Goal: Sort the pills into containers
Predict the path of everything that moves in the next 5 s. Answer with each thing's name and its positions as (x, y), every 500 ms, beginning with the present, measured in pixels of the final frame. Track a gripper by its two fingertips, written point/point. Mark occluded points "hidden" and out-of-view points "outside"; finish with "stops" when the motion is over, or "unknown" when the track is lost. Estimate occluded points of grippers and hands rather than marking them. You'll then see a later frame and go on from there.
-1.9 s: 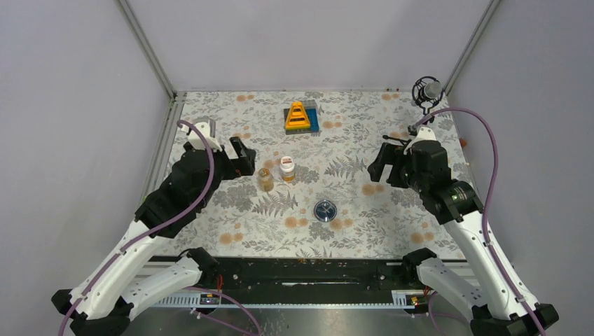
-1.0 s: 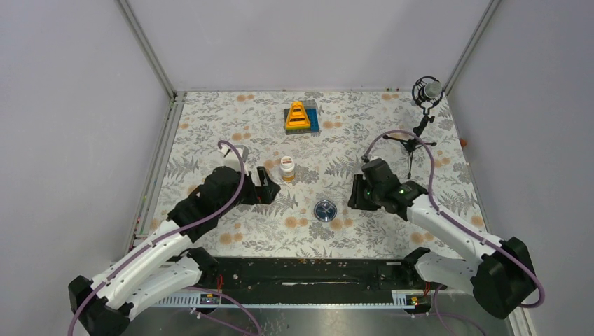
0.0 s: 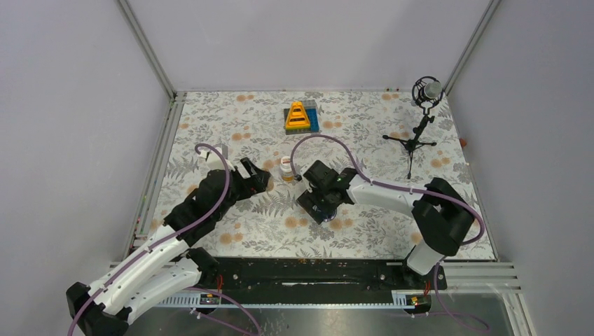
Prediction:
round blue pill organizer: (325, 211) (325, 211) (322, 211) (322, 210) (312, 208) (305, 206) (303, 205) (303, 206) (303, 209) (303, 212) (305, 216)
robot's left gripper: (247, 180)/(268, 173) (246, 181)/(268, 174) (250, 180)/(272, 175) (279, 190)/(298, 199) (296, 192)/(311, 213) (302, 194)/(314, 218) (305, 193)/(316, 216) (304, 196)/(314, 216) (306, 196)/(315, 216) (307, 201)/(315, 222) (308, 209)/(315, 228)
robot's right gripper: (316, 219)/(332, 202) (320, 219)/(334, 202) (316, 217)/(331, 204) (315, 211)/(331, 207) (306, 207)/(319, 207) (302, 205)/(312, 207) (301, 203)/(312, 206) (301, 204)/(311, 207) (301, 205)/(311, 207) (303, 203)/(317, 205) (307, 209)/(319, 206)

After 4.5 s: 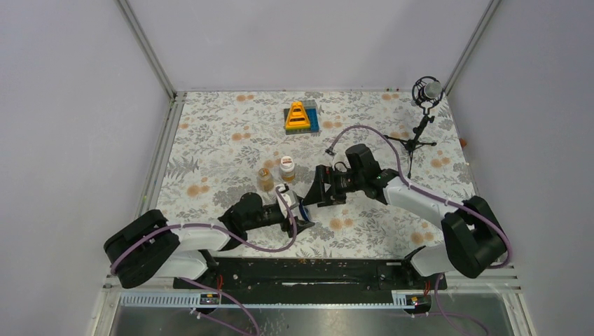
robot's right gripper: (303, 203)/(317, 204) (307, 209)/(319, 206) (308, 210)/(319, 207) (305, 210)/(315, 207) (307, 214)/(311, 212) (310, 212)/(312, 211) (323, 219)/(330, 215) (315, 213)/(322, 210) (314, 213)/(320, 211) (310, 214)/(318, 211) (311, 210)/(314, 209)

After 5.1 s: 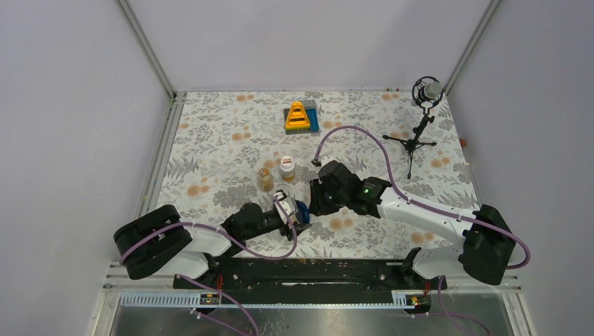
round blue pill organizer: (303, 213) (302, 213) (301, 213) (301, 211) (310, 206) (326, 194) (327, 188) (327, 189) stops
robot's left gripper: (302, 204)/(312, 223) (302, 204)/(311, 223) (300, 205)/(309, 224) (302, 203)/(311, 223) (301, 193)/(315, 217) (291, 169)/(314, 180) (299, 184)/(316, 175) (309, 187)/(324, 176) (316, 187)/(327, 180) (312, 191)/(321, 185) (305, 192)/(312, 188)
robot's right gripper: (309, 210)/(315, 208) (307, 212)/(312, 209) (308, 212)/(309, 211) (308, 208)/(314, 205) (316, 202)/(316, 202) (333, 188)/(333, 188) (334, 182)/(334, 182) (334, 182)/(334, 182) (333, 183)/(333, 183) (337, 183)/(337, 183) (339, 182)/(339, 182)

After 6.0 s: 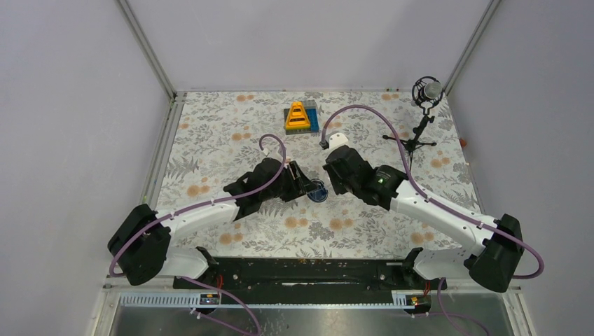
round blue pill organizer: (317, 191) (317, 193) (321, 195) (328, 196) stops
white pill bottle with orange label: (288, 169) (288, 169) (288, 169) (288, 169) (288, 169) (288, 169) (287, 168) (286, 167) (290, 164) (303, 159) (316, 167)
robot's left gripper: (307, 191)/(317, 187) (303, 194)/(316, 189) (285, 188)/(302, 181) (264, 184)/(281, 175) (250, 183)/(267, 173) (245, 182)/(263, 172) (244, 182)/(262, 172) (243, 182)/(262, 172) (246, 179)/(266, 172) (273, 166)/(292, 171) (307, 160)/(321, 176)
robot's right gripper: (336, 178)/(336, 178) (336, 179)/(336, 179) (339, 178)/(340, 177) (337, 183)/(343, 178) (319, 175)/(335, 165) (286, 168)/(304, 158) (281, 171)/(296, 162) (281, 169)/(294, 162) (279, 165)/(291, 158) (301, 151)/(315, 146) (315, 161)/(330, 159)

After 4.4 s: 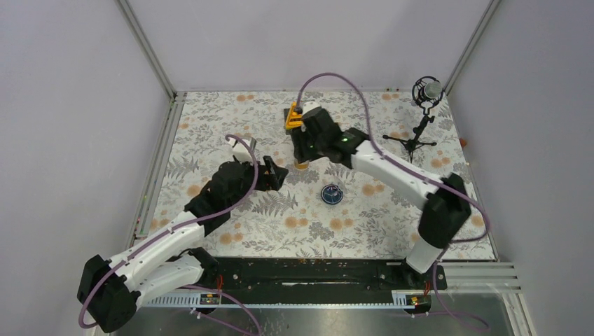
white pill bottle with orange label: (301, 158) (315, 167) (318, 170) (317, 171) (317, 182) (315, 185) (311, 184) (312, 183) (312, 182) hidden hidden
white bottle cap: hidden hidden hidden (320, 165) (320, 176) (318, 178) (315, 176) (318, 171) (321, 166) hidden hidden
robot's left gripper: (268, 167)/(287, 170) (305, 160)/(319, 176) (320, 163)/(328, 175) (320, 165)/(327, 177) (322, 180)/(324, 193) (322, 181)/(323, 194) (316, 182)/(317, 197) (314, 184)/(315, 199) (314, 181)/(314, 197) (311, 184)/(315, 196) (302, 188)/(310, 198)
robot's right gripper: (296, 155)/(310, 150) (315, 160)/(329, 157) (317, 163)/(331, 160) (313, 158)/(333, 154) (314, 176)/(324, 159) (311, 168)/(316, 159) (306, 168)/(309, 163) (310, 151)/(320, 147) (313, 150)/(324, 146) (330, 142)/(349, 142) (358, 150)/(379, 151)

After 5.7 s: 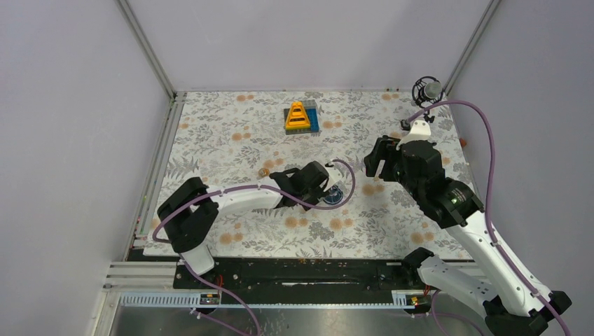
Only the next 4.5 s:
robot's right gripper: (366, 158)/(389, 159) (368, 159)/(392, 160) (369, 160)/(394, 161) (372, 159)/(397, 161) (374, 159)/(399, 162) stops

